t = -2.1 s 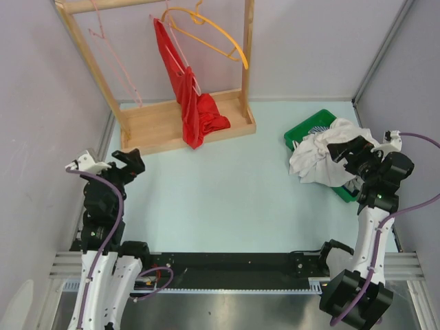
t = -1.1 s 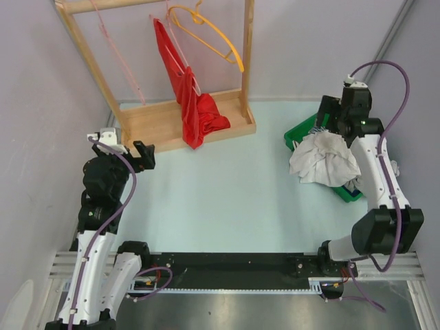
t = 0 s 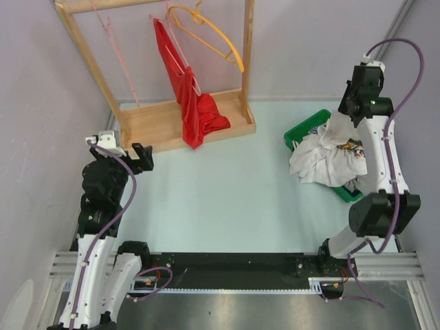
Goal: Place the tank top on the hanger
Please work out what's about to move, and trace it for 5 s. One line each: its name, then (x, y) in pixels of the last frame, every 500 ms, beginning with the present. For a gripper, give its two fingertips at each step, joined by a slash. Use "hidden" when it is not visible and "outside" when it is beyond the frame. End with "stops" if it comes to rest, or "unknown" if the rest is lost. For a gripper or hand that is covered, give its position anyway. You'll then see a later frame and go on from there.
white tank top: (339, 131) (296, 130) (229, 169) (219, 178) (236, 188) stops
pink wire hanger: (120, 56) (112, 58) (115, 55) (113, 54) (117, 54) (119, 55) (114, 55) (118, 54) (110, 49) (116, 51) (145, 75)
robot's left gripper: (124, 148)/(150, 146) (123, 149)/(149, 147) (122, 149)/(149, 147) (121, 150)/(148, 147) (115, 152)/(143, 150) (87, 111)/(120, 105) (109, 93)/(137, 89) (118, 99)/(131, 98) (119, 94)/(119, 94) (122, 98)/(122, 98) (133, 146)/(133, 146)
robot's right gripper: (349, 108)/(349, 108) (314, 82)/(314, 82) (224, 124)/(224, 124) (266, 133)/(273, 132) (266, 159)/(285, 159) (265, 160)/(284, 160) (260, 166)/(278, 165) (257, 167)/(274, 166) (254, 171)/(271, 169) (253, 172)/(271, 170) (255, 170)/(274, 166)

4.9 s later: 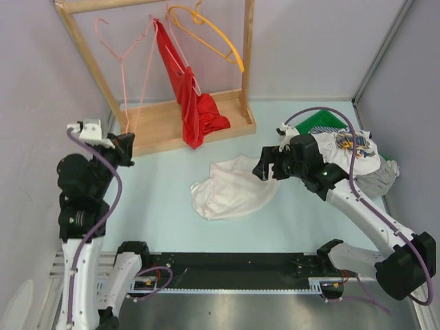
white tank top: (236, 188) (236, 188) (236, 188) (236, 188) (236, 188) (236, 188) (236, 188) (236, 188) (236, 188) (221, 167) (230, 176)
pink wire hanger: (135, 66) (178, 102) (229, 145) (252, 170) (256, 177) (269, 175) (288, 163) (291, 162) (292, 163) (294, 163) (302, 161)
robot's left gripper: (133, 133)/(133, 133) (153, 167)/(153, 167) (183, 183)/(183, 183) (195, 198)/(195, 198) (196, 201)/(196, 201) (188, 171)/(201, 186) (197, 178)/(214, 181) (208, 161)/(223, 161) (219, 166)/(219, 166) (213, 127)/(213, 127) (252, 145)/(252, 145)
robot's right gripper: (254, 171)/(271, 168) (261, 163)/(280, 157) (263, 159)/(274, 133) (255, 170)/(259, 143) (254, 171)/(254, 167) (267, 160)/(267, 160) (290, 149)/(290, 149) (292, 151)/(292, 151) (292, 152)/(292, 152) (296, 151)/(296, 151) (302, 150)/(302, 150)

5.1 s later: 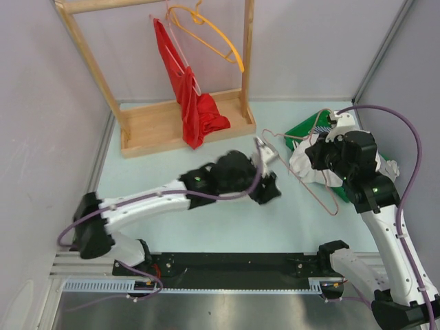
white tank top: (237, 184) (241, 201) (241, 201) (241, 201) (240, 201) (239, 200) (221, 158) (212, 153) (219, 181) stops
pink wire hanger: (305, 160) (306, 159) (301, 160) (300, 159) (300, 159) (300, 159) (303, 157) (298, 154) (284, 159) (264, 172) (263, 170)
robot's left gripper: (271, 181)/(280, 193) (223, 177)/(244, 187) (185, 178)/(201, 178) (192, 171)/(200, 171) (194, 173)/(199, 173) (200, 163)/(200, 163) (213, 98)/(213, 98) (219, 112)/(219, 112) (201, 144)/(201, 144) (196, 144)/(196, 144) (198, 147)/(198, 147)
robot's right gripper: (308, 149)/(308, 149) (309, 149)/(309, 149) (304, 150)/(304, 150) (304, 150)/(304, 150) (303, 150)/(303, 150) (303, 150)/(303, 150) (306, 149)/(306, 149) (304, 144)/(304, 144) (285, 152)/(285, 152) (263, 164)/(263, 164) (264, 160)/(264, 160)

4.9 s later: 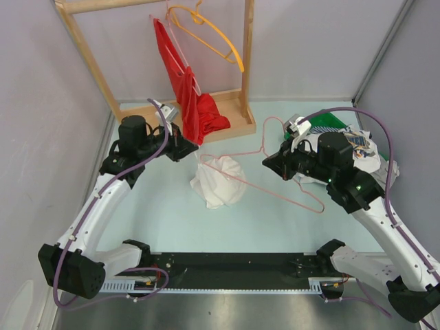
pink wire hanger: (263, 170) (262, 168) (263, 169) (261, 170) (257, 168) (255, 168) (252, 166) (250, 169) (239, 177) (230, 181) (228, 181)
robot's left gripper: (198, 146)/(198, 146) (199, 150)/(199, 150) (195, 148)/(195, 148) (196, 149)/(196, 149) (201, 154)/(201, 154) (205, 156)/(205, 156) (206, 154)/(209, 159) (191, 147)/(202, 161) (200, 151)/(206, 168) (212, 166)/(213, 176) (214, 176)/(214, 176)
robot's right gripper: (264, 161)/(264, 161) (263, 158)/(263, 158) (264, 160)/(264, 160) (263, 161)/(263, 161) (259, 160)/(259, 160) (255, 160)/(255, 160) (252, 158)/(252, 158) (250, 161)/(250, 161) (237, 167)/(237, 167) (231, 173)/(231, 173) (231, 172)/(231, 172)

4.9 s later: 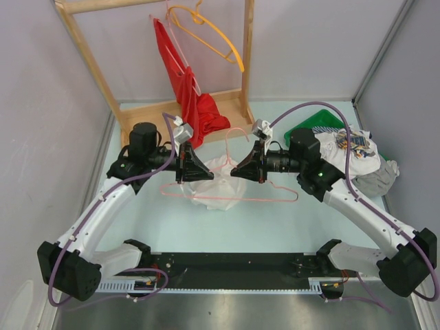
white tank top: (218, 184) (217, 184) (215, 184) (213, 185) (213, 185) (213, 184) (209, 186) (214, 197) stops
pink wire hanger: (229, 181) (221, 178) (196, 173) (181, 169) (179, 168) (179, 168) (184, 163) (189, 166) stops
robot's left gripper: (214, 177)/(214, 177) (209, 175)/(209, 175) (188, 173)/(188, 173) (172, 168)/(172, 168) (172, 169)/(172, 169) (172, 169)/(172, 169) (180, 160)/(180, 160) (181, 165)/(181, 165) stops
robot's right gripper: (231, 172)/(231, 172) (233, 173)/(237, 159) (253, 153)/(267, 141) (224, 181)/(237, 171) (218, 181)/(229, 174) (222, 180)/(222, 180) (234, 165)/(234, 165) (230, 207)/(243, 198) (232, 197)/(240, 195) (231, 205)/(236, 203) (230, 206)/(235, 205)

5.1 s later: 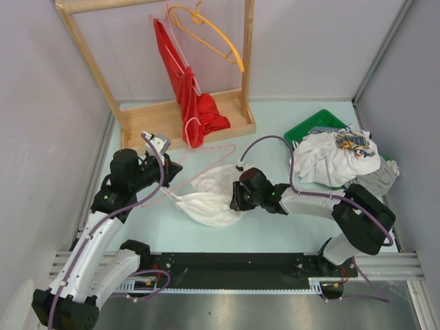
white tank top: (214, 197) (214, 197) (214, 197) (216, 197) (221, 194) (225, 192) (226, 191) (223, 191) stops
pink wire hanger: (189, 166) (189, 166) (189, 166) (191, 167) (203, 173) (206, 175) (206, 175) (206, 175) (205, 174) (202, 173) (198, 171)
robot's left gripper: (181, 166)/(181, 166) (181, 166)/(181, 166) (181, 166)/(181, 166) (182, 167)/(182, 167) (191, 174)/(191, 174) (194, 176)/(194, 176) (194, 177)/(194, 177) (194, 176)/(194, 176) (194, 175)/(194, 175) (192, 174)/(192, 174) (184, 170)/(184, 170)
robot's right gripper: (231, 206)/(236, 205) (232, 205)/(238, 204) (233, 205)/(238, 204) (240, 202)/(240, 202) (268, 177)/(268, 177) (277, 160)/(277, 160) (279, 155)/(279, 155) (261, 157)/(261, 157) (250, 159)/(250, 159) (246, 171)/(253, 170) (257, 161)/(277, 159)

